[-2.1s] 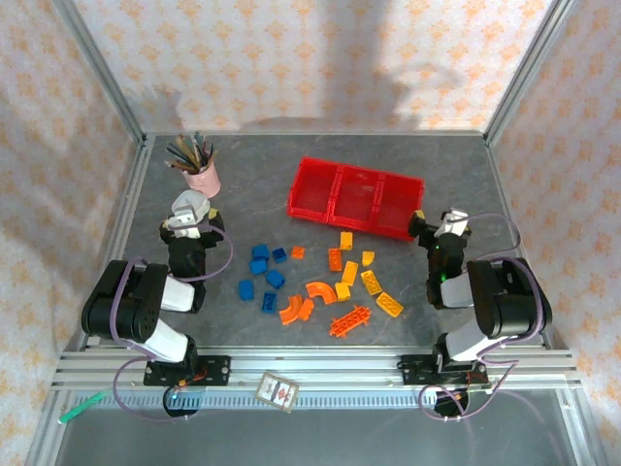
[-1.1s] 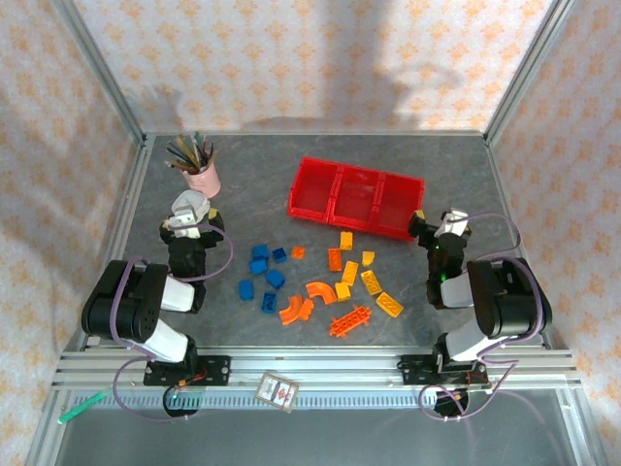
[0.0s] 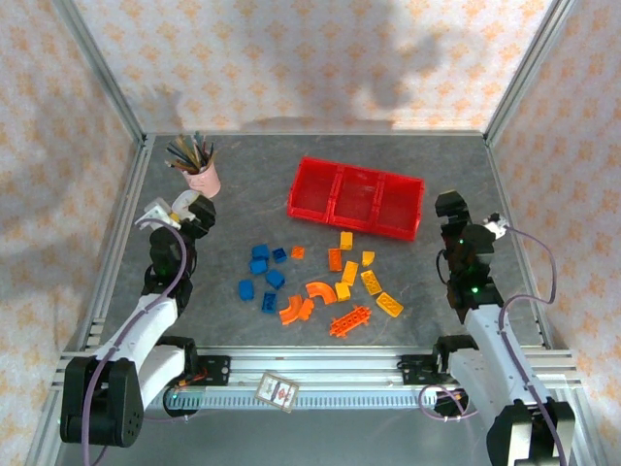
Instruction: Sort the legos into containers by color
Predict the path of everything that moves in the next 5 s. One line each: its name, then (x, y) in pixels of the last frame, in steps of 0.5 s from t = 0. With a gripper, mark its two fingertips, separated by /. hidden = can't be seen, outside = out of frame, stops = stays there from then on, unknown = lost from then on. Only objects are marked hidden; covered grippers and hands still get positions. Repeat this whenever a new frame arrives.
long yellow brick: (389, 305) (389, 305) (389, 305) (389, 305) hidden (382, 309) (379, 301) (376, 293) (345, 240) hidden (309, 189)
robot's left gripper: (175, 214)/(200, 196) (233, 230)/(257, 219) (270, 259)/(297, 254) (275, 264)/(303, 259) (273, 264)/(302, 258) (272, 262)/(301, 257) (273, 262)/(301, 256) (272, 257)/(301, 251) (248, 228)/(278, 219) (236, 221)/(266, 211) (239, 222)/(269, 212)
robot's right gripper: (449, 194)/(458, 221) (393, 202)/(410, 226) (367, 251)/(396, 266) (370, 283)/(400, 294) (363, 302)/(388, 309) (374, 298)/(394, 304) (377, 298)/(390, 302) (373, 281)/(383, 284) (333, 211)/(342, 212) (314, 176)/(324, 177) (315, 175)/(336, 177)

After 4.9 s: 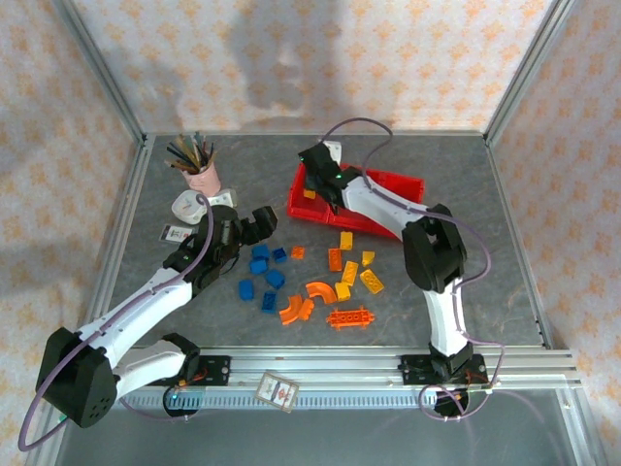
long yellow brick: (372, 282) (372, 282) (372, 282) (372, 282) hidden hidden hidden hidden (318, 184) stops
robot's left gripper: (239, 222)/(269, 211) (248, 228)/(276, 220) (272, 252)/(300, 245) (270, 256)/(298, 248) (272, 254)/(301, 248) (272, 251)/(301, 244) (262, 239)/(291, 232) (240, 226)/(270, 214) (245, 224)/(274, 213) (259, 241)/(287, 234) (273, 250)/(300, 244)
robot's right gripper: (313, 176)/(333, 177) (335, 201)/(360, 205) (363, 263)/(391, 270) (359, 280)/(383, 283) (364, 285)/(383, 287) (370, 285)/(380, 285) (351, 247)/(361, 248) (322, 188)/(331, 189) (317, 181)/(335, 181) (348, 216)/(372, 219) (359, 250)/(385, 256)

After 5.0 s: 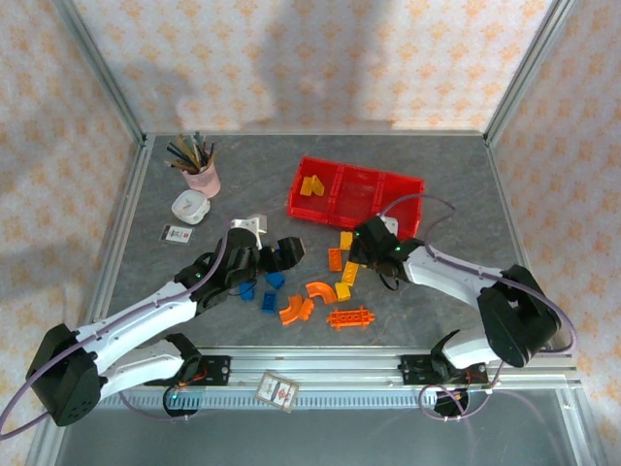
robot's left gripper: (273, 250)/(301, 244) (274, 251)/(301, 244) (274, 251)/(301, 244) (263, 229)/(291, 221) (249, 219)/(277, 208) (253, 220)/(280, 211) (268, 240)/(296, 235) (271, 245)/(299, 239) (272, 244)/(299, 237) (272, 244)/(299, 237) (256, 234)/(283, 225)
robot's right gripper: (359, 251)/(385, 256) (360, 254)/(378, 258) (362, 253)/(373, 255) (339, 205)/(350, 206) (317, 174)/(330, 175) (324, 180)/(345, 181) (332, 231)/(355, 232) (340, 237)/(362, 241) (338, 233)/(354, 236) (342, 235)/(351, 236) (323, 210)/(333, 211)

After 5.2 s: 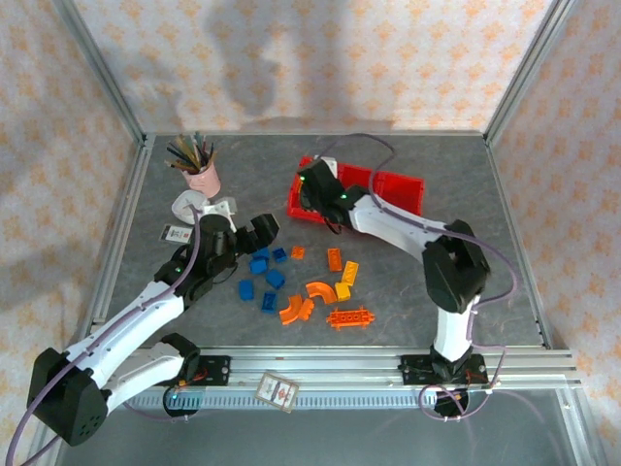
long yellow brick: (349, 273) (349, 273) (349, 273) (349, 273) (349, 273) (349, 273) hidden hidden hidden hidden (320, 203)
robot's left gripper: (246, 230)/(273, 220) (242, 227)/(269, 215) (244, 225)/(271, 214) (260, 235)/(287, 227) (269, 251)/(296, 244) (270, 252)/(297, 245) (270, 253)/(297, 246) (270, 253)/(297, 245) (269, 251)/(296, 244) (254, 239)/(282, 229) (250, 236)/(277, 225)
robot's right gripper: (308, 194)/(318, 194) (303, 187)/(314, 187) (307, 191)/(324, 191) (335, 231)/(356, 232) (350, 261)/(373, 264) (341, 269)/(364, 272) (348, 272)/(369, 275) (353, 273)/(367, 275) (349, 263)/(359, 263) (317, 214)/(328, 214) (317, 189)/(331, 189)

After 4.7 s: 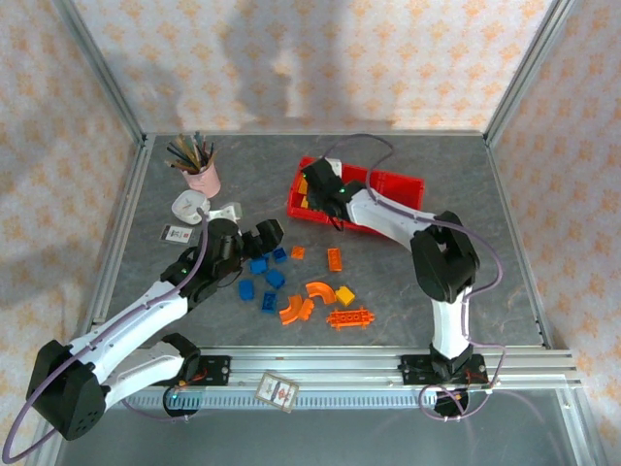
square yellow brick: (344, 296) (344, 296) (344, 296) (344, 296) (344, 296) hidden hidden hidden hidden hidden (316, 203)
robot's left gripper: (250, 236)/(277, 225) (251, 234)/(278, 223) (262, 239)/(290, 231) (270, 253)/(297, 245) (270, 256)/(297, 248) (270, 256)/(297, 248) (270, 256)/(297, 248) (270, 256)/(296, 247) (265, 248)/(293, 240) (248, 233)/(276, 222) (249, 230)/(277, 219)
robot's right gripper: (317, 196)/(326, 196) (316, 187)/(332, 187) (331, 216)/(352, 216) (337, 262)/(361, 262) (332, 285)/(358, 283) (339, 292)/(364, 291) (344, 292)/(366, 291) (349, 293)/(361, 292) (337, 256)/(348, 255) (319, 192)/(330, 192) (312, 179)/(330, 178)

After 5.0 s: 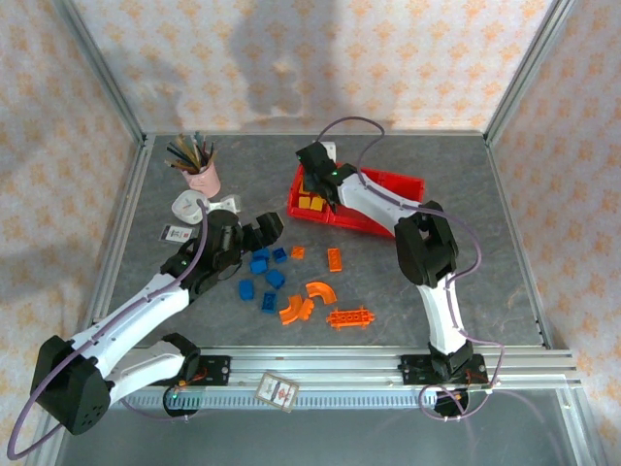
rectangular orange brick: (335, 259) (335, 259) (335, 259) hidden hidden hidden hidden hidden (352, 194) stops
robot's left gripper: (249, 230)/(277, 219) (252, 230)/(279, 220) (265, 251)/(292, 243) (265, 256)/(292, 247) (263, 254)/(290, 245) (263, 254)/(290, 245) (267, 246)/(295, 237) (278, 233)/(308, 226) (277, 230)/(306, 223) (259, 232)/(288, 224) (241, 243)/(270, 233)
robot's right gripper: (312, 179)/(330, 178) (317, 196)/(340, 196) (323, 245)/(350, 245) (325, 264)/(351, 264) (329, 261)/(347, 260) (333, 260)/(343, 260) (331, 227)/(342, 227) (347, 185)/(357, 187) (345, 182)/(361, 184) (312, 215)/(332, 215) (294, 240)/(316, 241)

